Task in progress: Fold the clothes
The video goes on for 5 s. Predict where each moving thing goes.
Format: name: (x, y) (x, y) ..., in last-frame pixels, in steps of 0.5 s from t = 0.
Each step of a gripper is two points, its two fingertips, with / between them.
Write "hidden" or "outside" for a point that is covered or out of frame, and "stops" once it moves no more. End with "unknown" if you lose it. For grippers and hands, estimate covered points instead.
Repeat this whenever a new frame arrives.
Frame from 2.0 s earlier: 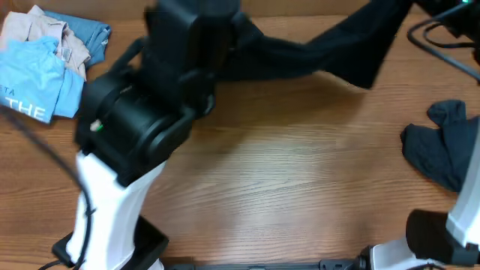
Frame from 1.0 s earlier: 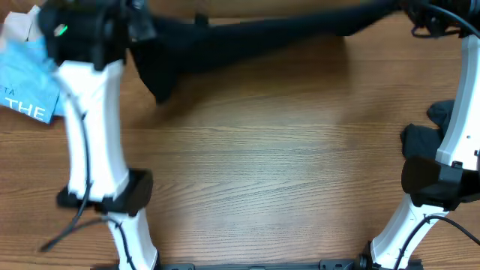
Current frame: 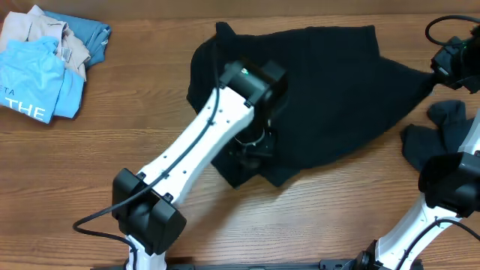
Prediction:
crumpled dark blue garment: (448, 146) (448, 146) (448, 146) (448, 146) (448, 146) (448, 145) (447, 144) (447, 144) (447, 141) (444, 136) (442, 133)
robot's left gripper: (252, 160)/(253, 160) (242, 189)/(273, 199) (237, 186)/(272, 199) (245, 192)/(280, 207) (246, 192)/(281, 207) (246, 192)/(281, 206) (245, 192)/(280, 207) (243, 201)/(277, 215) (247, 212)/(274, 220) (253, 211)/(253, 211) (258, 184)/(258, 184)
robot's right gripper: (436, 79)/(438, 81) (425, 70)/(455, 91) (441, 70)/(475, 98) (413, 109)/(433, 128) (415, 121)/(431, 139) (411, 125)/(419, 137) (419, 124)/(420, 124) (419, 121)/(419, 121) (417, 119)/(417, 119) (417, 107)/(417, 107) (414, 98)/(415, 100)

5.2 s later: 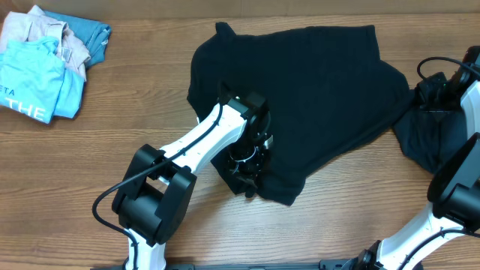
black T-shirt: (294, 100) (291, 96) (288, 92) stops
robot's left gripper: (257, 184)/(257, 184) (256, 166)/(256, 166) (222, 146)/(222, 146) (207, 144)/(217, 144) (228, 147)/(257, 152) (197, 136)/(227, 140) (195, 151)/(224, 157) (191, 148)/(216, 153) (197, 150)/(220, 156) (194, 148)/(218, 154) (211, 141)/(211, 141)
robot's right gripper: (415, 98)/(417, 100) (403, 86)/(403, 87) (397, 68)/(397, 68) (379, 51)/(395, 76) (388, 66)/(407, 94) (387, 67)/(407, 95) stops

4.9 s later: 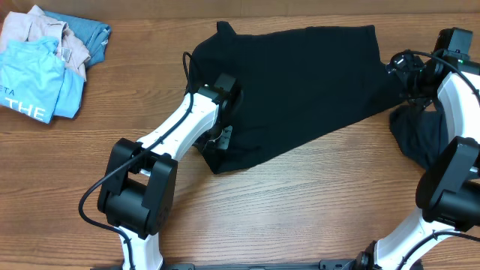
black T-shirt: (287, 89) (287, 89) (287, 88) (285, 88) (281, 88) (244, 104) (236, 107) stops
robot's left gripper: (207, 148)/(207, 148) (208, 110)/(208, 110) (170, 120)/(202, 121) (234, 138)/(234, 138) (215, 150)/(215, 150) (141, 159)/(141, 159) (127, 181)/(127, 181) (121, 123)/(153, 108) (143, 19)/(177, 8) (155, 40)/(183, 35) (157, 47)/(182, 43)
robot's right gripper: (386, 69)/(407, 97) (385, 71)/(406, 98) (386, 71)/(406, 98) (386, 70)/(407, 98) (386, 71)/(407, 98) (386, 69)/(407, 96) (381, 61)/(402, 87) (371, 51)/(392, 75) (347, 29)/(370, 49) (335, 62)/(360, 81) (334, 71)/(359, 89)

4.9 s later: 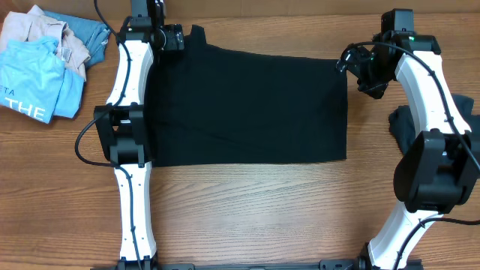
black T-shirt: (236, 107) (236, 107) (236, 107) (236, 107) (236, 107) (236, 106) (236, 117) (233, 126) (229, 132) stops
robot's left gripper: (155, 41)/(181, 37) (167, 45)/(173, 44) (169, 50)/(170, 50) (168, 48)/(170, 48) (169, 48)/(170, 48) (165, 41)/(165, 41) (162, 70)/(162, 70) (150, 90)/(150, 90) (134, 108)/(144, 106) (112, 87)/(146, 82) (144, 101)/(171, 96)
robot's right gripper: (334, 70)/(359, 88) (339, 60)/(356, 72) (337, 52)/(353, 63) (337, 57)/(349, 66) (333, 62)/(335, 63) (343, 60)/(343, 60) (356, 88)/(356, 88) (355, 99)/(355, 99) (361, 111)/(369, 116) (354, 98)/(376, 112) (353, 99)/(375, 113)

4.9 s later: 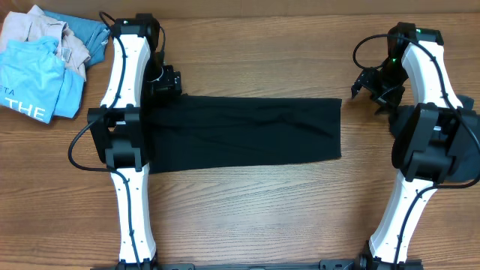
robot's left gripper: (150, 101)/(178, 96) (137, 99)/(164, 91) (133, 112)/(161, 104) (140, 109)/(163, 101) (150, 104)/(154, 103) (141, 111)/(155, 107) (150, 115)/(150, 114) (153, 104)/(153, 104) (143, 127)/(149, 125) (150, 104)/(179, 97) (166, 88)/(192, 90)

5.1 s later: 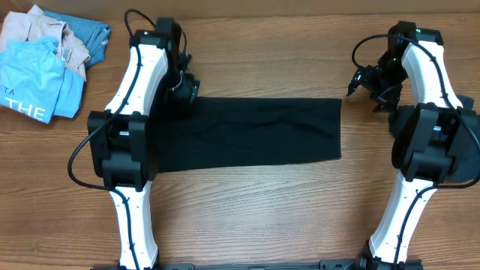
robot's left gripper: (168, 98)/(193, 102) (183, 112)/(184, 113) (183, 125)/(183, 125) (214, 133)/(216, 134) (205, 132)/(229, 133) (192, 142)/(218, 141) (200, 134)/(225, 133) (146, 105)/(146, 105) (140, 137)/(141, 137) (147, 129)/(148, 129) (126, 140)/(127, 140)
robot's right gripper: (348, 96)/(373, 110) (348, 95)/(373, 110) (347, 95)/(372, 110) (347, 96)/(372, 111) (346, 96)/(371, 111) (348, 104)/(352, 107) (313, 108)/(315, 109) (301, 99)/(301, 99) (212, 126)/(212, 126) (204, 132)/(204, 132) (206, 133)/(207, 133)

